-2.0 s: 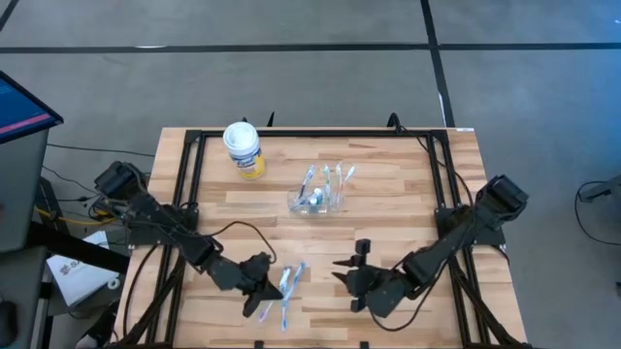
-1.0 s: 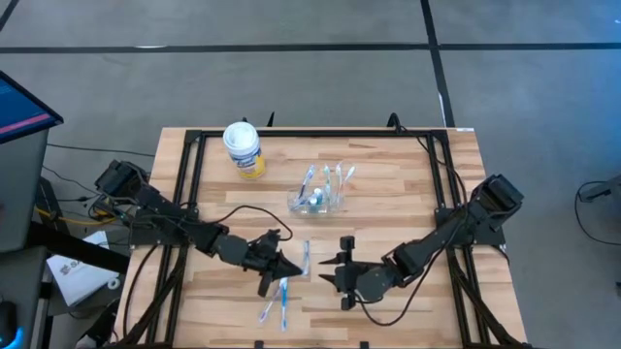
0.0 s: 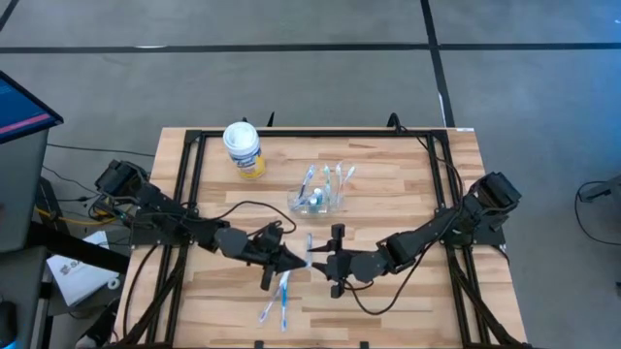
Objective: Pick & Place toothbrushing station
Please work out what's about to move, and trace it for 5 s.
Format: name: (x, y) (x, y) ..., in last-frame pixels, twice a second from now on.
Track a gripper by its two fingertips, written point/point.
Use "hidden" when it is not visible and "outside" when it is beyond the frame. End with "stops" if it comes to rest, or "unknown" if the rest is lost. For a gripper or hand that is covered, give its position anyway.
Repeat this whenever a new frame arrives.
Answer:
light blue toothbrush: (310, 250) (309, 249) (310, 258) (321, 240) (332, 223) (339, 209) (346, 197) (345, 192) (340, 194) (334, 196) (336, 197)
robot's right gripper: (308, 262)/(308, 251) (306, 257)/(307, 250) (307, 255)/(307, 254) (320, 242)/(320, 242) (331, 218)/(332, 218) (333, 200)/(333, 200) (348, 188)/(348, 188) (345, 185)/(345, 185) (343, 183)/(343, 183) (332, 189)/(332, 189) (331, 191)/(332, 190)

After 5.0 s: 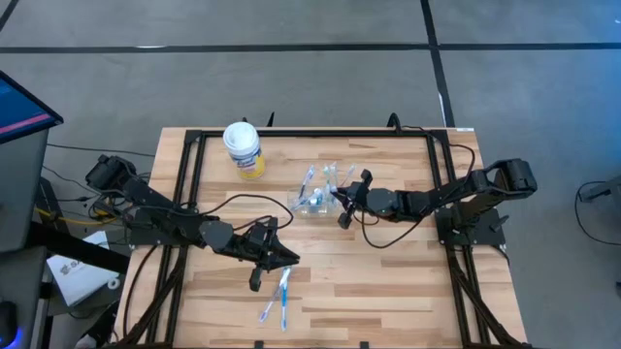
robot's left gripper: (300, 258)/(299, 261) (300, 258)/(299, 261) (300, 259)/(299, 261) (300, 259)/(299, 262) (300, 259)/(299, 262) (292, 274)/(291, 277) (275, 283)/(275, 287) (263, 286)/(264, 292) (263, 299)/(265, 304) (267, 308)/(269, 314) (267, 309)/(267, 309)
robot's right gripper: (331, 191)/(332, 190) (330, 193)/(332, 190) (330, 195)/(334, 185) (335, 188)/(342, 175) (342, 196)/(347, 182) (346, 229)/(347, 214) (349, 239)/(349, 226) stops

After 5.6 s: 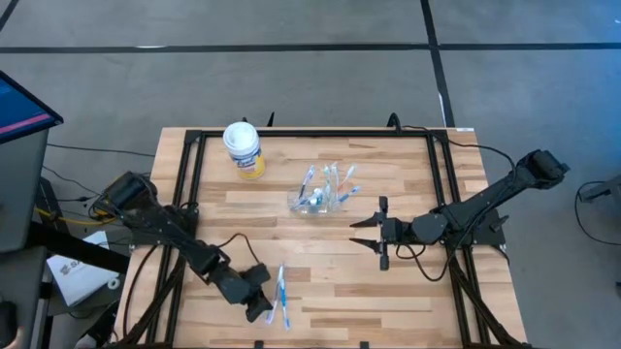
purple and white toothbrush: (277, 294) (288, 283) (296, 276) (298, 275) (298, 275) (298, 276) (299, 278) (299, 279) (297, 281) (296, 278) (293, 275)
robot's left gripper: (271, 309)/(271, 309) (280, 303)/(280, 303) (294, 290)/(294, 290) (295, 290)/(295, 290) (295, 291)/(295, 291) (295, 291)/(295, 291) (296, 291)/(296, 291) (297, 291)/(297, 291) (297, 291)/(297, 291) (295, 288)/(295, 288) (288, 272)/(287, 275)
robot's right gripper: (350, 239)/(350, 228) (350, 239)/(350, 228) (335, 257)/(334, 245) (318, 266)/(316, 256) (307, 274)/(304, 264) (303, 276)/(301, 266) (302, 275)/(300, 267) (301, 274)/(299, 269) (300, 275)/(300, 275) stops

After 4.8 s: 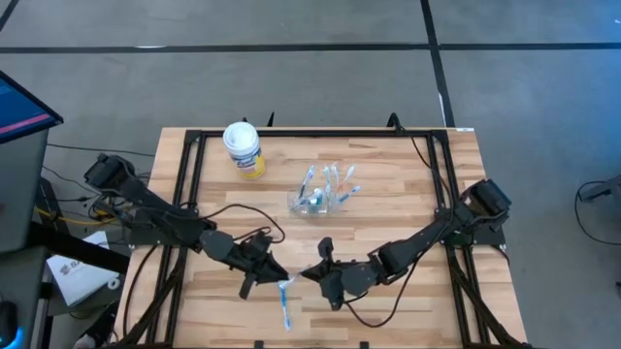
purple and white toothbrush: (295, 276) (293, 276) (294, 280) (295, 280) (293, 267) (293, 260) (292, 260) (290, 261) (291, 255) (293, 242) (292, 212)
robot's left gripper: (291, 277)/(290, 279) (288, 271)/(286, 275) (289, 266)/(285, 279) (290, 262)/(287, 274) (291, 260)/(288, 271) (291, 255)/(289, 267) (291, 257)/(288, 268) (290, 262)/(289, 263) (290, 261)/(290, 261) (296, 243)/(296, 244) (300, 212)/(300, 213)
robot's right gripper: (302, 274)/(302, 274) (302, 274)/(302, 274) (302, 276)/(302, 276) (302, 276)/(302, 276) (302, 265)/(302, 265) (300, 260)/(300, 260) (298, 256)/(298, 256) (299, 256)/(299, 256) (304, 252)/(304, 245) (311, 251)/(311, 241) (313, 249)/(314, 241)

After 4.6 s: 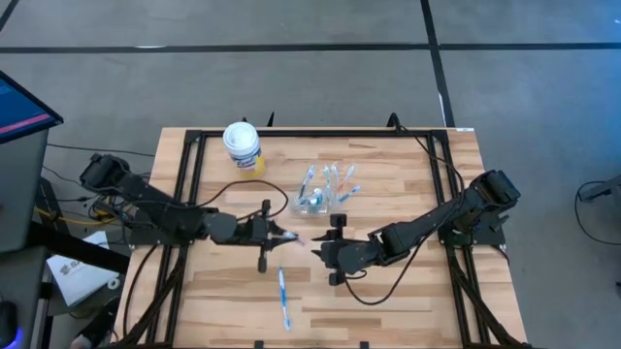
purple and white toothbrush: (294, 238) (292, 206) (290, 194) (291, 190) (295, 191) (297, 192) (298, 193) (302, 192) (306, 190) stops
robot's left gripper: (298, 238)/(298, 238) (297, 205)/(297, 206) (290, 187)/(291, 187) (292, 183)/(292, 183) (296, 186)/(296, 187) (297, 187)/(297, 187) (296, 184)/(298, 187) (293, 179)/(299, 188) (297, 194)/(301, 203) (297, 239)/(296, 249) (286, 274)/(283, 286)

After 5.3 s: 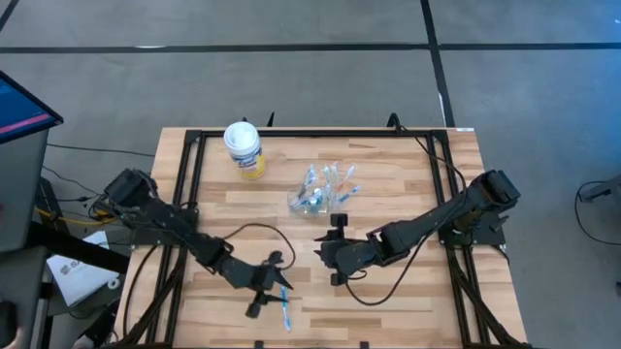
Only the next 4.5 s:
bright blue and white toothbrush: (284, 299) (284, 299) (284, 299) (285, 299) (285, 300) (285, 302) (284, 304) (288, 301) (287, 287) (274, 260)
robot's left gripper: (291, 289)/(288, 300) (292, 304)/(288, 315) (288, 305)/(283, 315) (286, 306)/(280, 316) (289, 311)/(283, 320) (292, 315)/(287, 322) (294, 314)/(293, 314) (302, 303)/(302, 303) (305, 290)/(305, 290) (292, 254)/(292, 254)
robot's right gripper: (315, 250)/(315, 241) (326, 257)/(325, 248) stops

